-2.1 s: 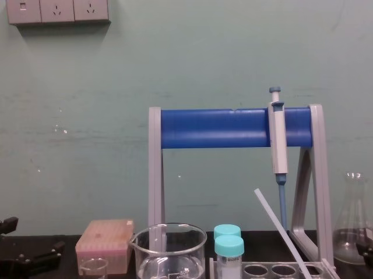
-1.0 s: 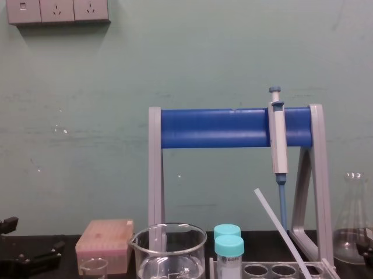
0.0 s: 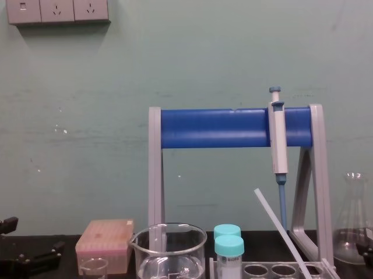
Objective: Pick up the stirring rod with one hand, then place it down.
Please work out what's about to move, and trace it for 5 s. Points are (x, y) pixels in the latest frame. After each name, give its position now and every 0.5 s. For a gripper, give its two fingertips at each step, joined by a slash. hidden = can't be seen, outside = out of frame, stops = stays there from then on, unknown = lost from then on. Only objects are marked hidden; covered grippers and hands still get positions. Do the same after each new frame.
white stirring rod: (296, 257) (296, 257) (296, 257) (296, 257) (296, 257) (296, 257) (297, 257) (297, 256) (299, 253) (297, 181) (304, 137)
right black gripper: (358, 247)/(372, 221) (351, 235)/(372, 208) (301, 193)/(339, 165) (260, 202)/(294, 180) (250, 227)/(282, 210) (251, 227)/(283, 210) (257, 224)/(279, 212) (265, 220)/(275, 215) (269, 215)/(277, 211) (276, 138)/(285, 134) (292, 93)/(302, 89)

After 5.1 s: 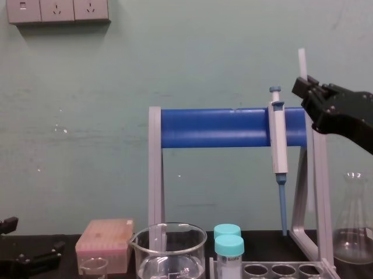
white stirring rod: (306, 130) (309, 144) (309, 144) (309, 143) (309, 143) (309, 143) (309, 143) (309, 143) (308, 156) (309, 179) (304, 203)
right black gripper: (295, 87)/(306, 82) (297, 101)/(308, 97) (297, 101)/(307, 96) (297, 100)/(307, 96) (297, 100)/(307, 95) (297, 100)/(307, 95) (297, 100)/(307, 95) (297, 100)/(307, 95) (294, 111)/(304, 106) (292, 134)/(302, 131) (285, 159)/(295, 155)

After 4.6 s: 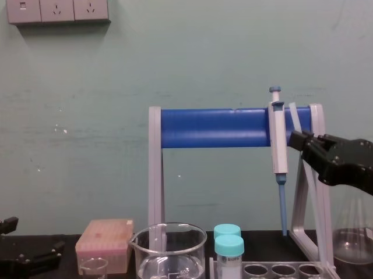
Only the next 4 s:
white stirring rod: (309, 184) (303, 208) (298, 229) (296, 243) (296, 243) (296, 255) stops
right black gripper: (291, 139)/(301, 136) (283, 164)/(293, 160) (276, 186)/(285, 181) (271, 202)/(280, 197) (271, 202)/(279, 197) (263, 204)/(280, 194) (257, 202)/(285, 183) (307, 150)/(346, 135) (345, 207)/(371, 185)

